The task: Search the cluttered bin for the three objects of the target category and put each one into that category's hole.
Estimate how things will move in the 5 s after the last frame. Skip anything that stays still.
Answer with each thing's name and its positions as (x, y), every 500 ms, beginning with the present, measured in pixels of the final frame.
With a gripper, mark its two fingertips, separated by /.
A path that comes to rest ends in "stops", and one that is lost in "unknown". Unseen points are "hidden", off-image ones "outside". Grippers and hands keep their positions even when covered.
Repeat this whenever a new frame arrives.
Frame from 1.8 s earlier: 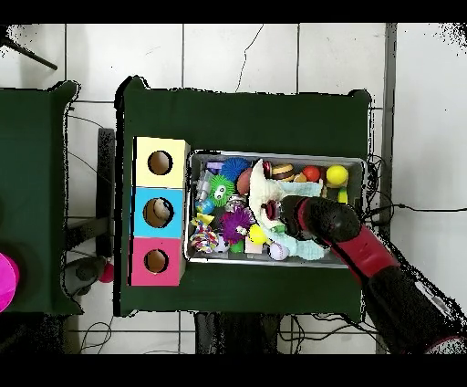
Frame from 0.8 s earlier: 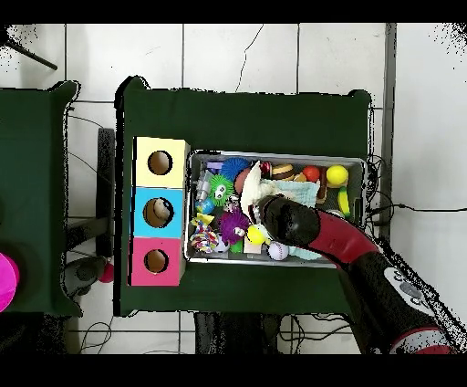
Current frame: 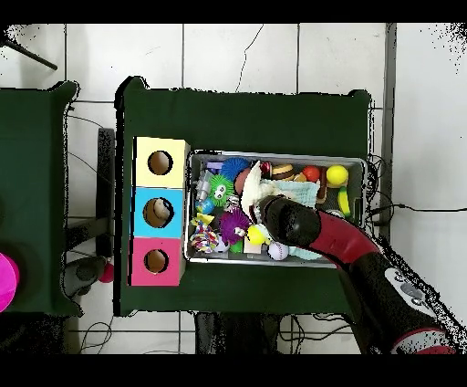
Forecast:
cream cloth: (257, 194) (258, 196) (261, 201) (261, 203) (255, 204) (245, 210) (230, 216) (219, 219) (220, 217) (226, 214) (234, 211)
mint green cloth: (290, 219) (290, 219) (291, 220) (291, 220) (286, 220) (274, 223) (258, 227) (246, 231) (246, 233) (249, 233) (254, 233)
purple spiky toy: (233, 226) (233, 226) (235, 226) (234, 226) (229, 226) (213, 223) (201, 220) (198, 220) (199, 220) (201, 220) (204, 220)
yellow ball: (257, 235) (257, 237) (254, 244) (252, 246) (248, 248) (238, 250) (230, 251) (226, 251) (228, 251) (230, 251) (232, 251)
gripper: (259, 203)/(261, 202) (260, 203)/(261, 203) (260, 204)/(262, 204) (265, 209)/(266, 209) (266, 210)/(268, 210) (259, 209)/(260, 209) (250, 213)/(251, 213) (231, 220)/(233, 219) (219, 222)/(220, 221) (216, 222)/(217, 222) (221, 223)/(229, 221)

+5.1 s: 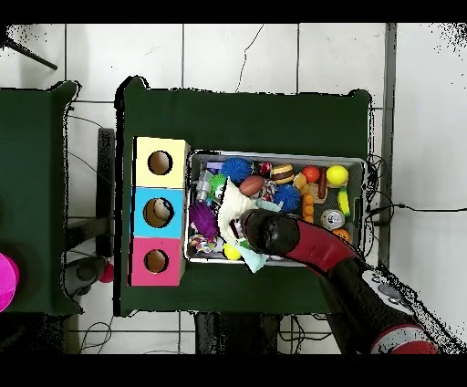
gripper: (236, 221)/(249, 215) (245, 218)/(257, 211) (256, 210)/(268, 202) (269, 198)/(281, 189) (293, 185)/(305, 175) (317, 191)/(328, 181) (321, 206)/(333, 197) (315, 226)/(327, 217) (309, 230)/(321, 223) (313, 220)/(325, 211) (321, 204)/(333, 195)

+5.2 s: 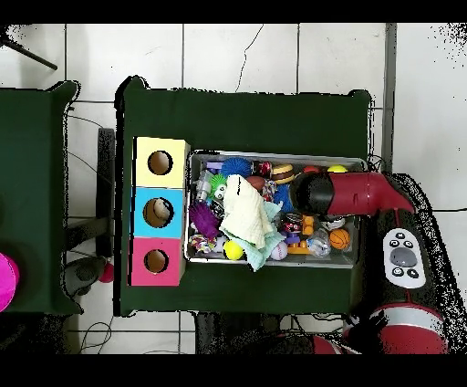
gripper: (323, 203)/(334, 194) (318, 217)/(329, 208) (311, 232)/(322, 224) (309, 236)/(320, 229) (317, 226)/(328, 218) (319, 227)/(329, 218) (316, 234)/(327, 226) (308, 244)/(319, 237) (306, 244)/(317, 238) (309, 245)/(320, 238) (311, 246)/(321, 238)

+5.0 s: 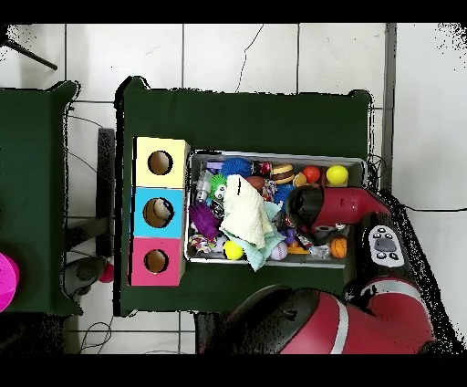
plastic-wrapped ball: (320, 248) (321, 248) (321, 248) (321, 247) (321, 245) (321, 243) (323, 239) (316, 236) (302, 230) (285, 222) (268, 216)
gripper: (311, 246)/(321, 238) (312, 246)/(321, 237) (312, 245)/(322, 236) (313, 244)/(322, 235) (315, 243)/(323, 234) (316, 241)/(323, 233) (316, 232)/(321, 228) (316, 225)/(316, 225) (302, 217)/(302, 217) (284, 209)/(284, 209) (264, 202)/(264, 202)

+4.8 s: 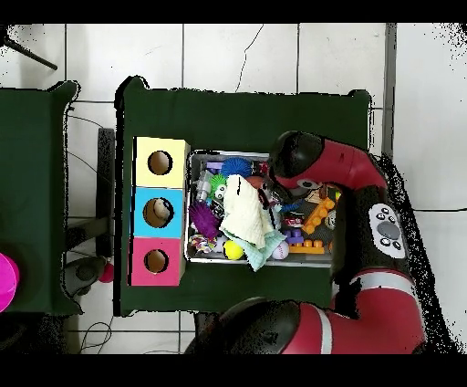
plastic-wrapped ball: (275, 218) (258, 213) (258, 213) (257, 211) (250, 207) (223, 199) (209, 198) (207, 207) (210, 218) (212, 230) (205, 232)
gripper: (271, 204)/(271, 204) (258, 200)/(258, 200) (259, 201)/(259, 200) (259, 194)/(260, 194) (257, 192)/(257, 191) (235, 190)/(235, 190) (213, 185)/(214, 185) (206, 190)/(207, 190) (215, 196)/(216, 196) (212, 210)/(212, 210) (205, 220)/(205, 220)

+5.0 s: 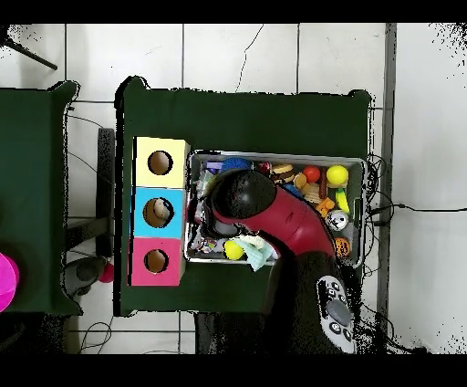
plastic-wrapped ball: (205, 232) (190, 230) (172, 231) (169, 230) (164, 227) (160, 225) (161, 222) (162, 216) (162, 213) stops
gripper: (205, 220)/(205, 220) (191, 216)/(191, 216) (176, 218)/(177, 218) (177, 214)/(177, 214) (171, 212)/(171, 212) (162, 216)/(162, 216) (159, 209)/(173, 214) (161, 210)/(175, 213) (173, 217)/(189, 217) (199, 206)/(214, 205) (240, 197)/(255, 195)

